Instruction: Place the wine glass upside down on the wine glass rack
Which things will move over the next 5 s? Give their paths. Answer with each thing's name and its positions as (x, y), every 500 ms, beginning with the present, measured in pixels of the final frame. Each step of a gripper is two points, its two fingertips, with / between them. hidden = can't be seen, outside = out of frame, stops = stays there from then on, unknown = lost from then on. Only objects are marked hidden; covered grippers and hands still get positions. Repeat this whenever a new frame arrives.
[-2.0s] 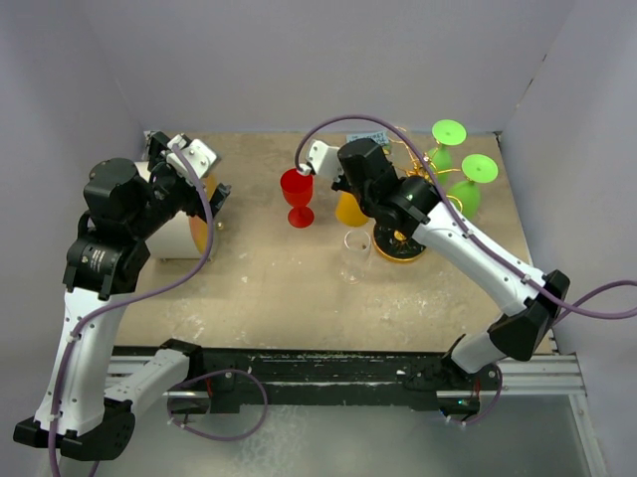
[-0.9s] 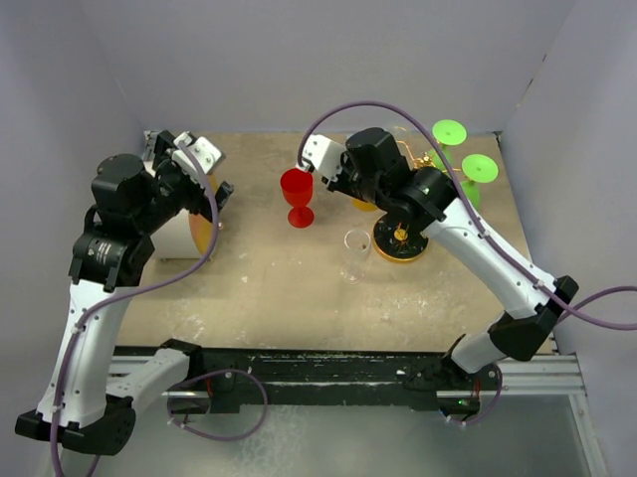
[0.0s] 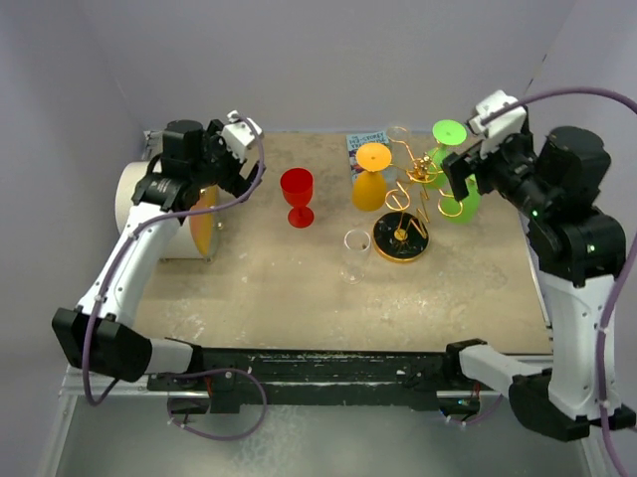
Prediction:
red wine glass: (298, 196) (298, 196) (298, 196) (295, 198) (282, 195) (272, 197) (262, 200) (251, 189) (263, 165) (273, 155) (276, 152)
robot's left gripper: (234, 153)/(261, 180) (266, 158)/(287, 175) (282, 170)/(290, 176) (288, 179)/(289, 179) (279, 175)/(279, 175) (261, 173)/(261, 173) (244, 176)/(244, 176) (222, 166)/(222, 166) (233, 144)/(233, 144) (245, 130)/(245, 130) (249, 129)/(249, 129)
robot's right gripper: (442, 162)/(482, 133) (464, 180)/(510, 154) (459, 186)/(503, 160) (458, 188)/(501, 163) (460, 190)/(504, 166) (458, 185)/(501, 161) (425, 163)/(456, 134) (377, 175)/(397, 139) (360, 175)/(373, 145) (329, 163)/(339, 148) (321, 158)/(327, 153)

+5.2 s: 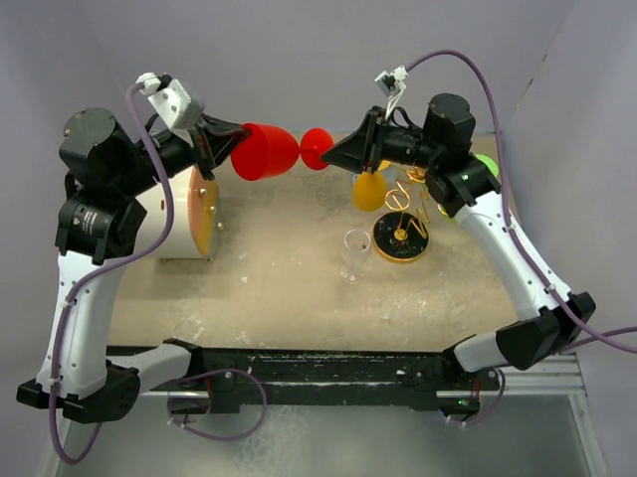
red wine glass: (277, 151) (279, 154) (292, 159) (325, 176) (343, 197) (355, 198) (366, 193) (376, 195) (386, 199) (391, 204) (391, 213)
robot's left gripper: (251, 128)/(251, 128) (254, 131)/(254, 131) (234, 135)/(249, 153) (184, 149)/(224, 178) (194, 181)/(229, 205) (187, 179)/(223, 204) stops
robot's right gripper: (321, 156)/(324, 153) (320, 154)/(320, 154) (337, 147)/(338, 147) (379, 145)/(380, 145) (375, 174)/(376, 174) (393, 170)/(394, 170) (404, 166)/(404, 166) (410, 170)/(410, 170) (418, 170)/(419, 170) (419, 175)/(419, 174) (415, 182)/(415, 182)

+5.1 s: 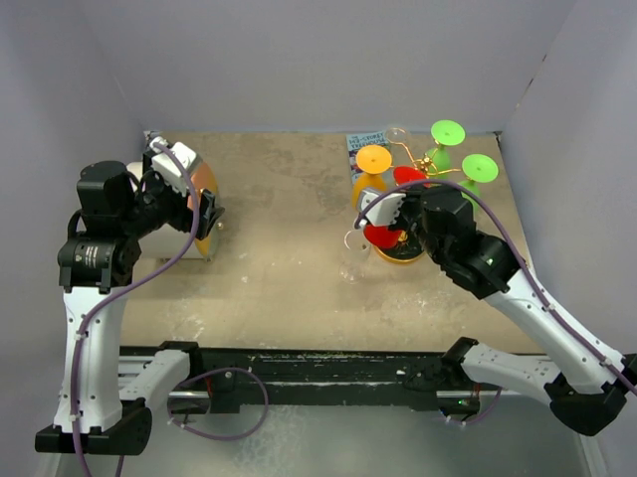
red wine glass: (391, 214) (392, 219) (392, 220) (395, 223) (399, 227) stops
robot's left gripper: (189, 182)/(224, 207) (190, 183)/(224, 208) (189, 183)/(223, 208) (189, 183)/(224, 208) (189, 183)/(224, 208) (189, 183)/(223, 208) (189, 182)/(224, 208) (193, 182)/(226, 207) (220, 188)/(246, 213) (286, 198)/(302, 225) (344, 211)/(354, 231)
robot's right gripper: (414, 183)/(414, 182) (414, 188)/(414, 188) (414, 190)/(414, 190) (414, 190)/(414, 190) (411, 194)/(411, 194) (407, 199)/(407, 199) (408, 204)/(408, 197) (410, 214)/(410, 199) (417, 222)/(425, 189) (443, 201)/(474, 166) (460, 189)/(499, 159)

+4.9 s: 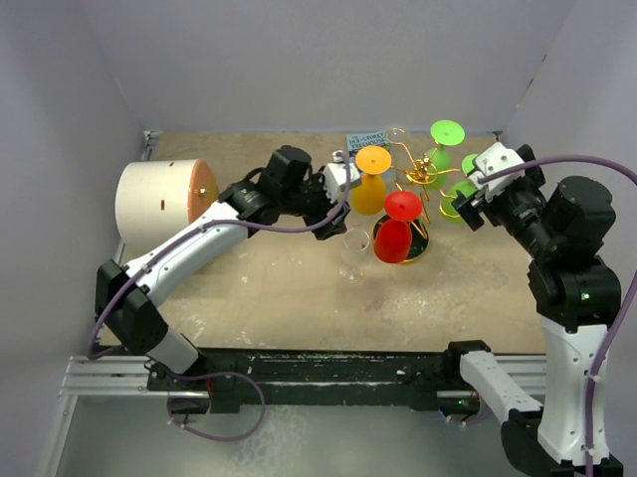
clear wine glass: (355, 254) (355, 254) (353, 254) (349, 255) (345, 257) (330, 253) (296, 213) (280, 179) (288, 165) (295, 151) (301, 139)
robot's left gripper: (335, 208)/(346, 230) (349, 216)/(359, 235) (348, 221)/(354, 233) (342, 229)/(345, 234) (340, 235)/(341, 237) (330, 237)/(330, 237) (273, 196)/(273, 196) (253, 156)/(253, 156) (263, 131)/(263, 131) (272, 120)/(272, 120) (274, 119)/(274, 119)
robot's right gripper: (459, 188)/(496, 158) (460, 193)/(497, 164) (458, 196)/(494, 167) (457, 197)/(493, 169) (456, 198)/(492, 169) (456, 197)/(493, 168) (445, 188)/(482, 159) (407, 177)/(430, 150) (359, 156)/(375, 135) (343, 146)/(357, 138) (342, 142)/(345, 141)

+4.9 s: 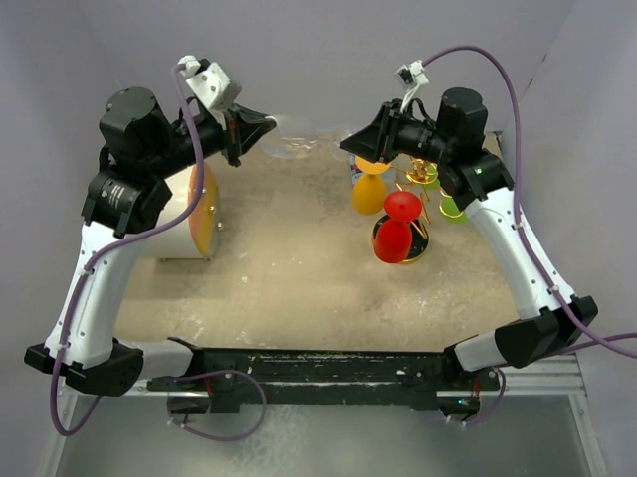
clear wine glass: (302, 139) (301, 141) (315, 137) (341, 153) (379, 222) (412, 264) (435, 270) (438, 260) (440, 249) (430, 234) (424, 226)
robot's left gripper: (274, 119)/(274, 119) (273, 124)/(274, 124) (267, 127)/(277, 139) (232, 125)/(260, 158) (219, 140)/(254, 174) (206, 153)/(242, 183) (202, 153)/(238, 183) (205, 155)/(240, 185) stops
robot's right gripper: (342, 143)/(346, 141) (345, 140)/(345, 140) (360, 132)/(360, 131) (396, 128)/(396, 128) (432, 179)/(432, 178) (450, 235)/(450, 234) (460, 234)/(461, 234) (459, 221)/(459, 221) (448, 212)/(448, 211) (440, 203)/(440, 202) (438, 194)/(438, 193)

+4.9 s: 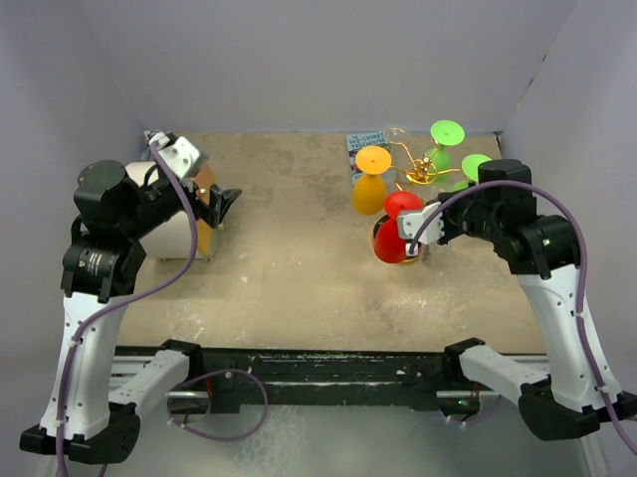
robot's right gripper: (439, 196)/(439, 196) (438, 191)/(438, 191) (440, 192)/(440, 192) (443, 191)/(443, 190) (445, 192)/(445, 191) (450, 192)/(450, 192) (453, 195)/(453, 195) (454, 199)/(454, 199) (455, 202)/(455, 202) (458, 207)/(458, 205) (458, 209)/(458, 206)

